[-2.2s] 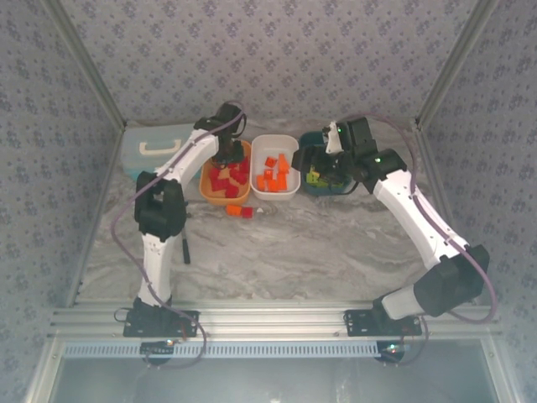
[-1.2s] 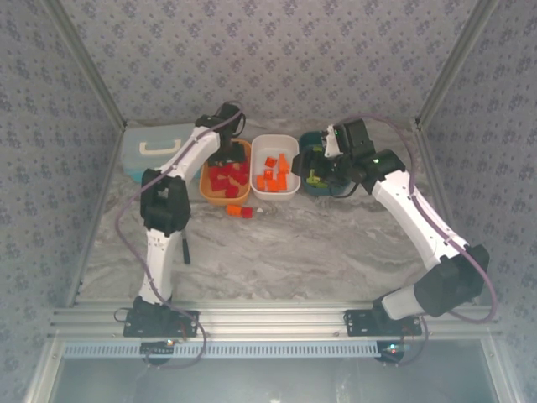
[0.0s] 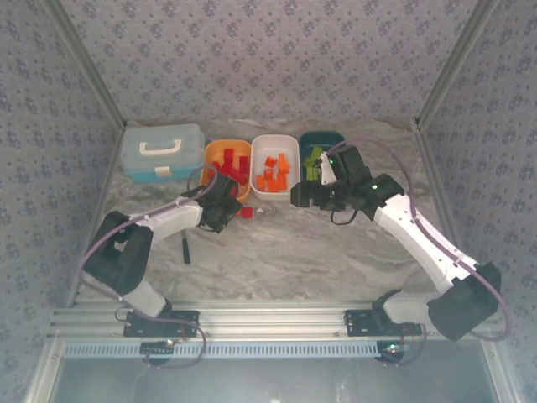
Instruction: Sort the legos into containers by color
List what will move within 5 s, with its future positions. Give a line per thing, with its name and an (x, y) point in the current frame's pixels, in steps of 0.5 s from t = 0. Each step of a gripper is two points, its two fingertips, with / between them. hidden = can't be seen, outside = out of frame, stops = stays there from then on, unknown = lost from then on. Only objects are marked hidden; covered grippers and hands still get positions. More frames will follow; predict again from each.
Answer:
orange lego brick: (234, 210) (234, 210) (235, 213) (232, 216) hidden hidden hidden (265, 162) stops
robot's left gripper: (222, 222)/(234, 208) (224, 216)/(235, 202) (228, 219)/(235, 210) (226, 216)/(230, 210) (248, 162)/(254, 158) (263, 149)/(269, 148) (258, 160)/(265, 159) (256, 159)/(268, 158) (238, 197)/(257, 197) (239, 219)/(258, 221) (243, 210)/(255, 212)
robot's right gripper: (292, 199)/(314, 201) (296, 200)/(317, 203) (297, 201)/(318, 205) (298, 201)/(319, 205) (312, 186)/(332, 195) (313, 176)/(333, 187) (318, 176)/(338, 187) (319, 176)/(340, 187) (319, 196)/(340, 203) (310, 211)/(330, 217) (312, 210)/(331, 217)

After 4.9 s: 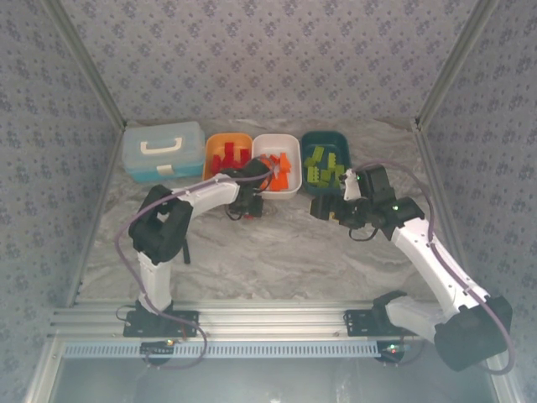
small red lego brick: (249, 213) (248, 210) hidden hidden (216, 149) stops
black-handled hammer: (185, 238) (185, 238) (185, 238) (185, 238) (185, 238) (185, 238) (185, 238) (185, 238) (185, 238) (183, 227) (183, 224)
robot's left gripper: (241, 211)/(255, 213) (244, 211)/(253, 212) (235, 185)/(244, 185) (218, 154)/(226, 152) (216, 141)/(224, 140) (212, 149)/(221, 148) (210, 146)/(228, 143) (170, 142)/(201, 130) (131, 223)/(163, 214) (138, 206)/(167, 200) (145, 202)/(174, 197)
robot's right gripper: (311, 210)/(330, 217) (313, 208)/(332, 215) (312, 198)/(331, 205) (310, 192)/(329, 200) (308, 188)/(328, 196) (308, 188)/(328, 197) (313, 183)/(335, 192) (348, 165)/(380, 177) (363, 205)/(393, 214) (358, 186)/(387, 190) (358, 191)/(387, 193)

